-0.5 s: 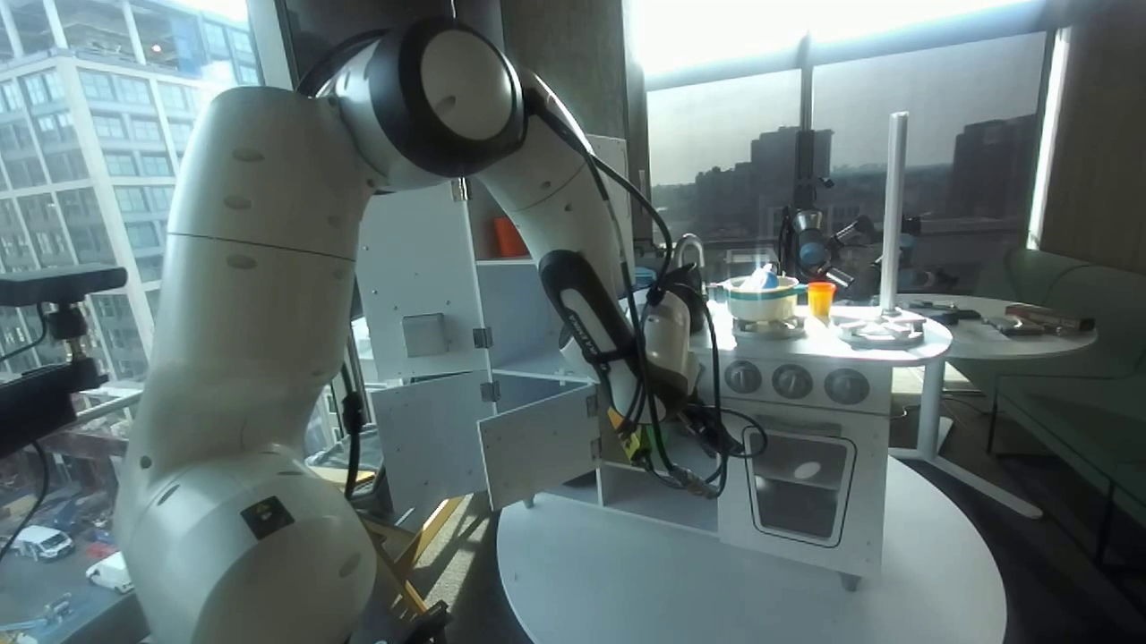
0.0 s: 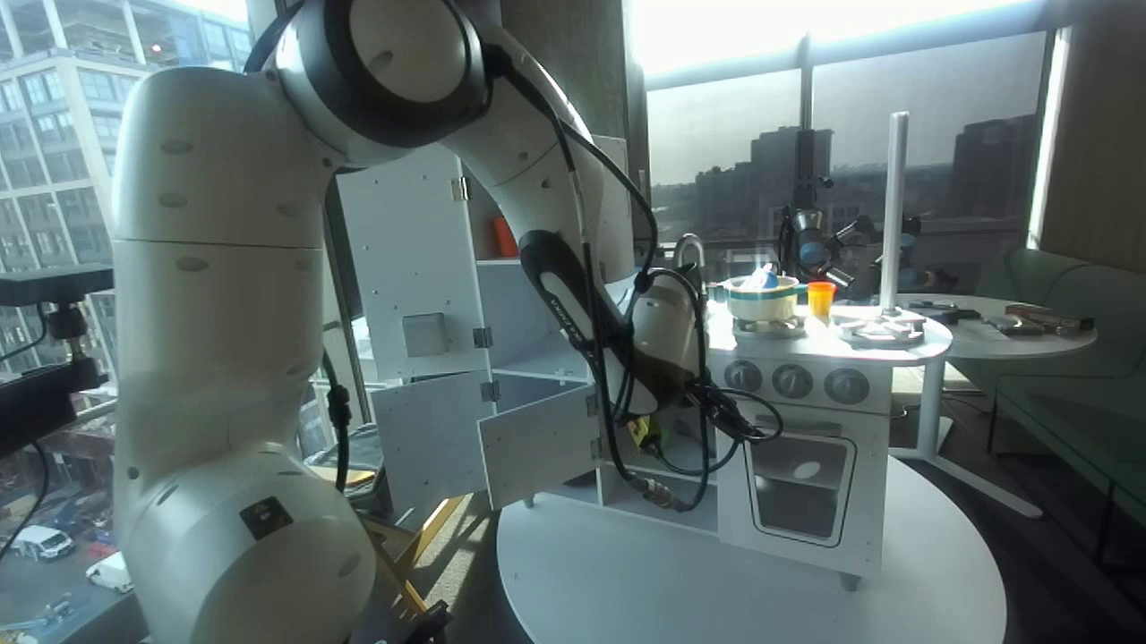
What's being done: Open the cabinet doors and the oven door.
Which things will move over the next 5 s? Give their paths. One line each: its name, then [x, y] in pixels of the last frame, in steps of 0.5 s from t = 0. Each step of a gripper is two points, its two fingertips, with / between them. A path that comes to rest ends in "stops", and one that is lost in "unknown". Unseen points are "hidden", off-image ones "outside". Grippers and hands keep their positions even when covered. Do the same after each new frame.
gripper: [758, 438]/[731, 408] [778, 447]/[761, 412] [786, 449]/[777, 411] [792, 458]/[784, 420] [797, 459]/[784, 418] [795, 466]/[782, 424] [799, 465]/[784, 430] [792, 455]/[781, 428] [787, 462]/[773, 427] [771, 459]/[757, 415] [745, 472]/[735, 424]

